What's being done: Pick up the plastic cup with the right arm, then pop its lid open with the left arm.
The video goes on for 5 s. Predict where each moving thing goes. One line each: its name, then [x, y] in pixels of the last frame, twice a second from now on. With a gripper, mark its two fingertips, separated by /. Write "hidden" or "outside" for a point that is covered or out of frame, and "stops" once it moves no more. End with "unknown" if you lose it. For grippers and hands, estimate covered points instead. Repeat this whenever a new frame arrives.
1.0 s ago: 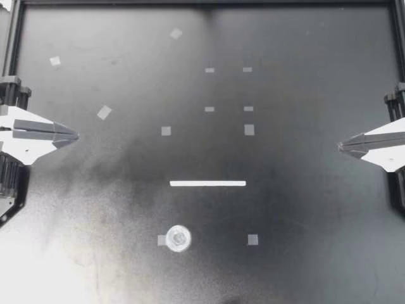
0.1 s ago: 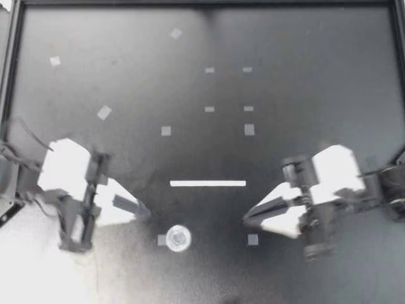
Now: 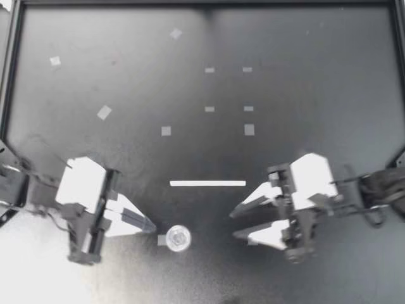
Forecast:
clear plastic cup: [178, 239] [178, 239] [178, 239] [180, 239] [180, 242] [181, 241] [182, 237] [191, 234] [205, 218] [199, 221] [200, 222]
clear plastic lid: [178, 238] [178, 238] [178, 238] [175, 239] [173, 242] [174, 240] [176, 237] [186, 233] [204, 217] [198, 220] [206, 210]
robot's left gripper: [149, 228]/[149, 228] [159, 238]/[159, 238] [163, 239]/[163, 239] [166, 236]/[166, 236] [166, 235]/[166, 235] [168, 236]/[168, 236] [168, 236]/[168, 236] [144, 201]/[144, 201] [172, 219]/[170, 231] [178, 218]/[173, 229] [178, 216]/[171, 229]
robot's right gripper: [238, 241]/[232, 206] [212, 249]/[209, 216] [202, 252]/[200, 219] [198, 253]/[196, 220] [191, 256]/[190, 222] [184, 255]/[185, 222] [185, 246]/[187, 227] [199, 244]/[194, 223] [209, 228]/[205, 205] [202, 232]/[197, 209] [200, 233]/[197, 212]

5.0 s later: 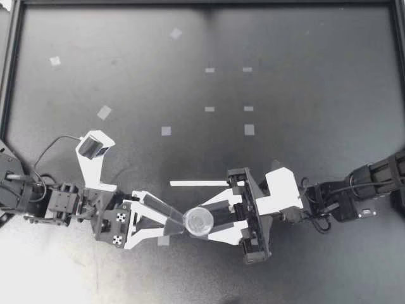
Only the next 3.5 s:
clear plastic cup: [199, 222] [208, 219] [213, 216] stops
clear plastic lid: [198, 221] [297, 84] [313, 70] [322, 61] stops
robot's left gripper: [178, 217]/[172, 229] [170, 196]/[156, 228] [172, 186]/[166, 234] [175, 186]/[170, 234] [180, 188]/[175, 236] stops
robot's right gripper: [200, 233]/[196, 212] [209, 230]/[205, 209] [219, 225]/[214, 203] [218, 226]/[213, 204] stops

